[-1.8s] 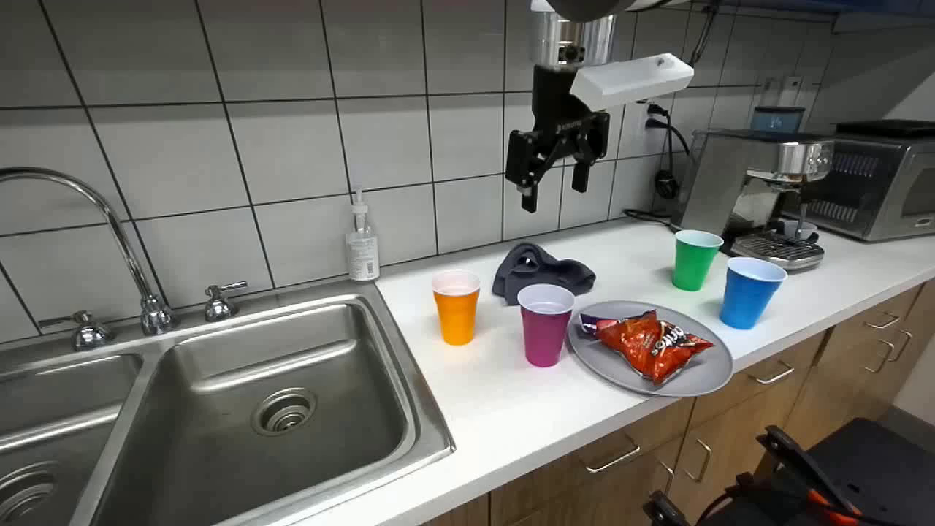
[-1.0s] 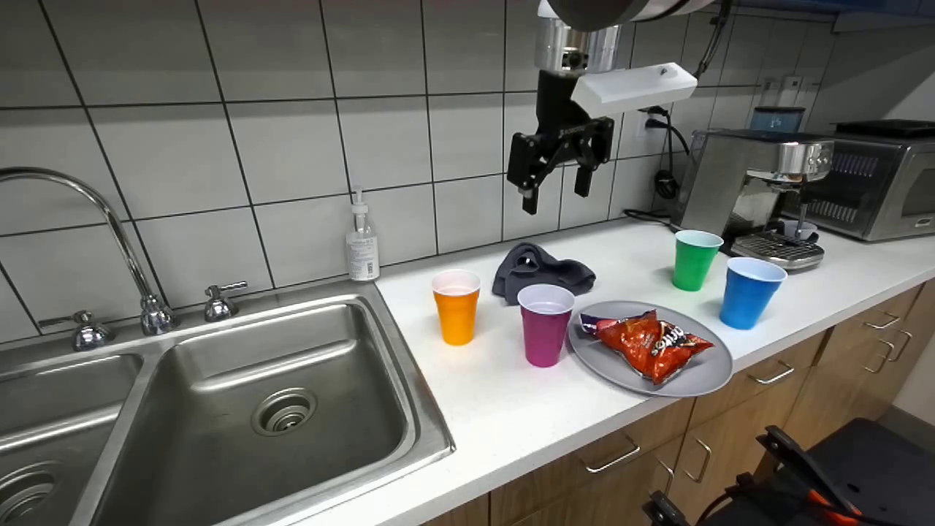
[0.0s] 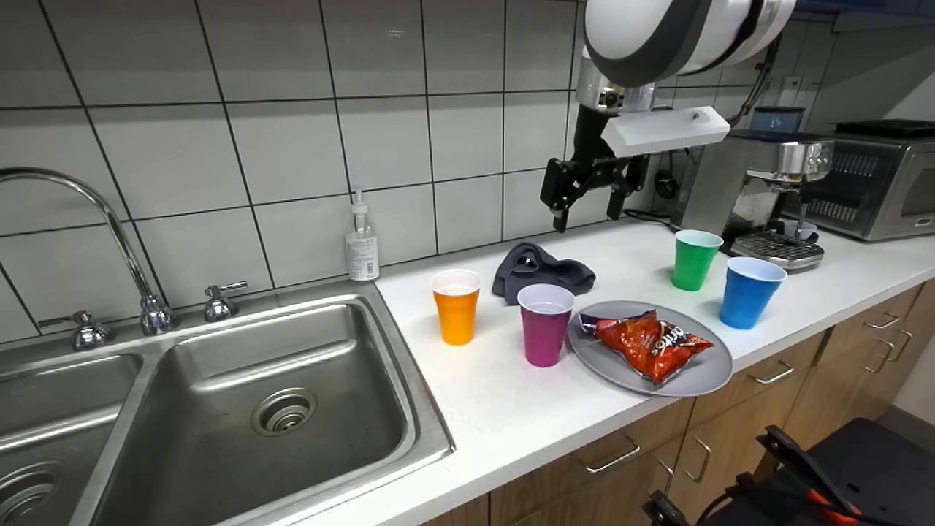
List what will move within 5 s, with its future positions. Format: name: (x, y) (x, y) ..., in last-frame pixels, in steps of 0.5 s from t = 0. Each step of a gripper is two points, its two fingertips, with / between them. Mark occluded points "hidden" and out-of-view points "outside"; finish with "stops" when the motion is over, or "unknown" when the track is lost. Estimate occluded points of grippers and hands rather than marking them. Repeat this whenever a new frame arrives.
gripper: (609, 216)/(561, 229) (623, 236)/(576, 249) (640, 250)/(594, 263) (652, 267)/(607, 281) (666, 282)/(623, 298) (671, 301)/(629, 320) (668, 309)/(627, 327) (663, 314)/(623, 332) (653, 324)/(631, 334) (643, 330)/(642, 330) (638, 321)/(638, 321)

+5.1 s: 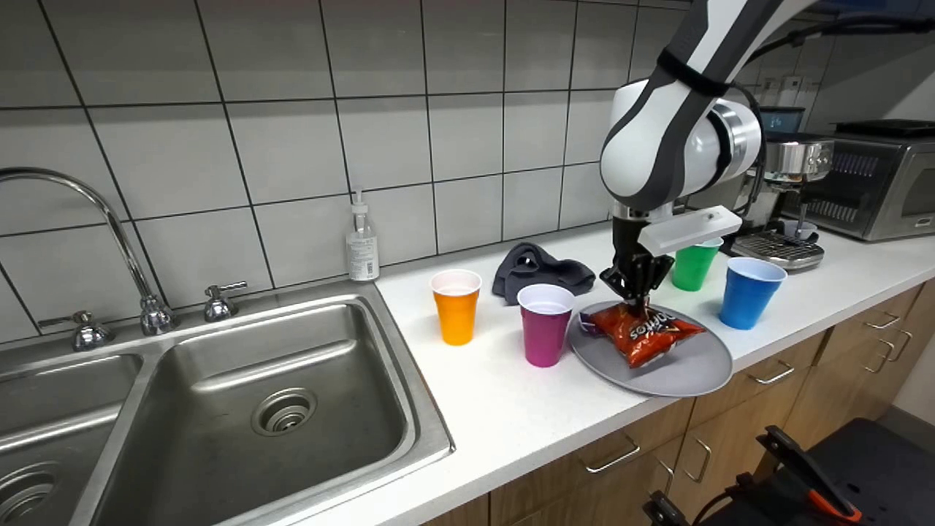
red chip bag: (643, 332) (629, 298) (618, 273) (611, 264) (609, 257) (607, 253) (604, 253) (604, 252) (607, 256) stops
gripper: (636, 314)/(635, 314) (624, 280)/(624, 280) (613, 255)/(613, 255) (605, 248)/(605, 248) (606, 240)/(605, 241) (602, 240)/(602, 240) (597, 241)/(597, 241) (600, 240)/(600, 240) (605, 240)/(604, 240) (613, 237)/(593, 242) (618, 232)/(582, 239)

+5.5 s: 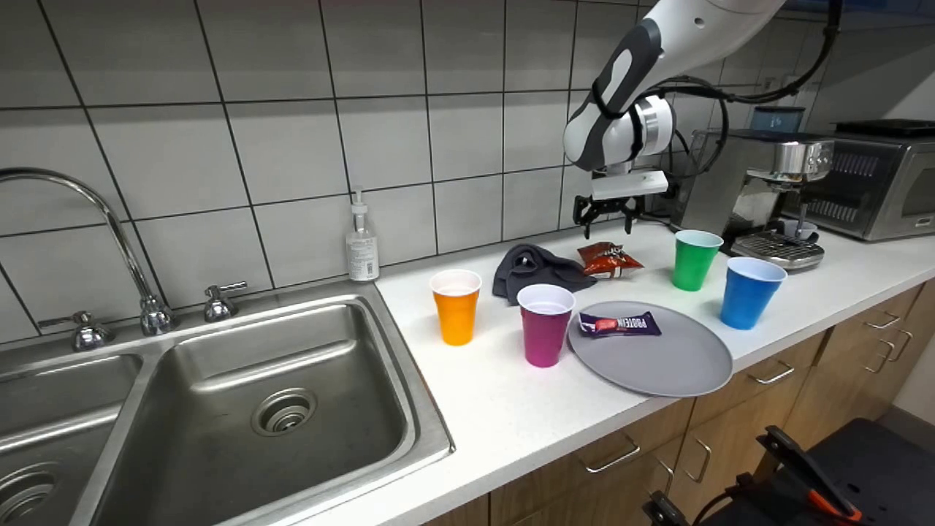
gripper: (626, 232)/(589, 238) (648, 242)/(608, 247) (669, 257)/(623, 258) (677, 283)/(628, 280) (672, 307)/(622, 299) (665, 322)/(617, 309) (660, 333)/(613, 318) (658, 336)/(612, 320) (659, 339)/(614, 322) (657, 341)/(614, 325) (640, 338)/(622, 331)

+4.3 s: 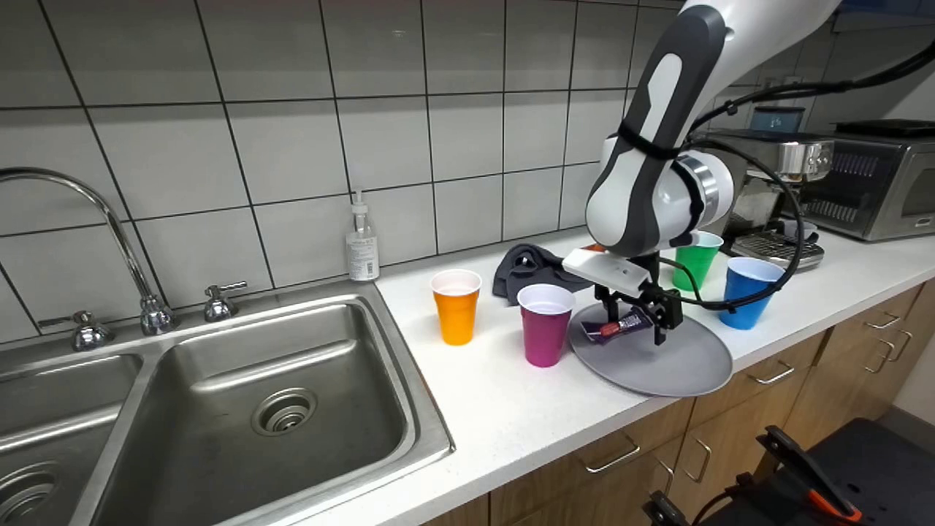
purple protein bar: (618, 324) (624, 331) (626, 333) (623, 328) (617, 311) (609, 286) (601, 270) (594, 256) (591, 253) stops
gripper: (659, 341)/(614, 323) (645, 340)/(619, 329) (631, 333)/(624, 330) (630, 332)/(624, 329) (621, 312)/(615, 309) (614, 288)/(609, 285) (607, 269)/(601, 266) (598, 255)/(592, 253) (594, 251)/(589, 249) stops

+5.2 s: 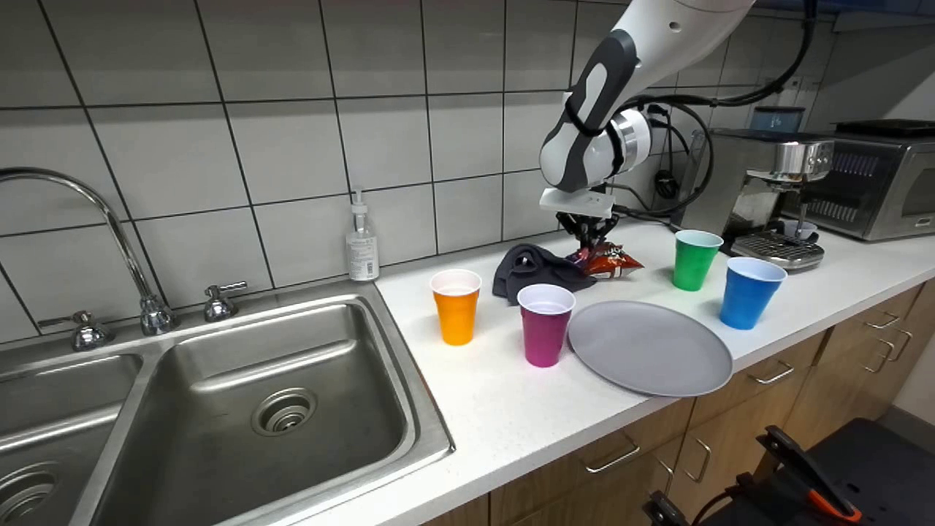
gripper: (590, 250)/(585, 249) (587, 252)/(581, 251) (594, 251)/(571, 249) (601, 245)/(563, 243) (609, 246)/(571, 243) (624, 247)/(584, 243) (641, 246)/(600, 240) (661, 244)/(618, 235) (686, 240)/(640, 231) (709, 240)/(660, 232) (735, 240)/(685, 229)

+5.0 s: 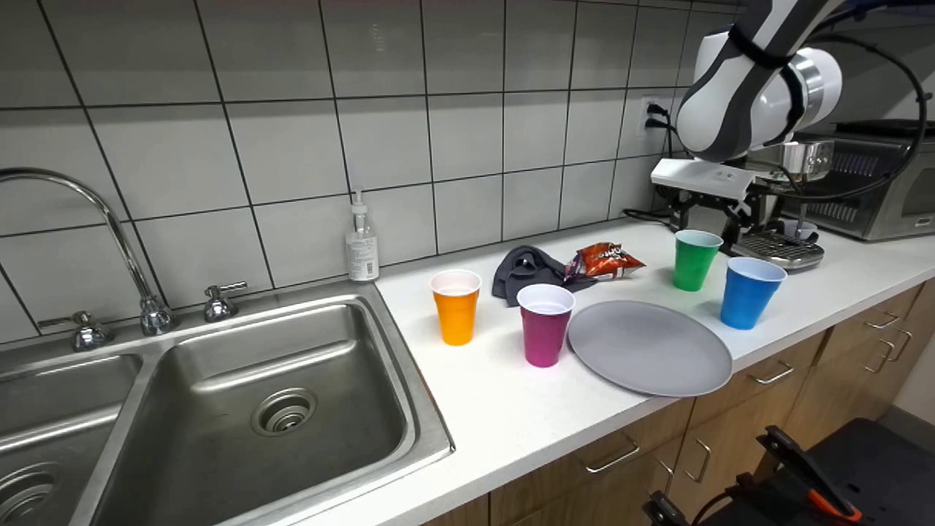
blue plastic cup: (749, 292) (749, 292) (749, 292) (749, 292) (749, 292) (749, 292) (748, 292) (744, 291) (737, 288) (726, 278) (714, 267)
gripper: (735, 240)/(685, 229) (758, 243)/(706, 233) (761, 253)/(706, 245) (760, 260)/(706, 253) (757, 268)/(704, 261) (750, 273)/(698, 266) (735, 274)/(707, 270) (721, 273)/(719, 273) (719, 271)/(717, 271) (708, 258)/(706, 258) (693, 246)/(691, 245)

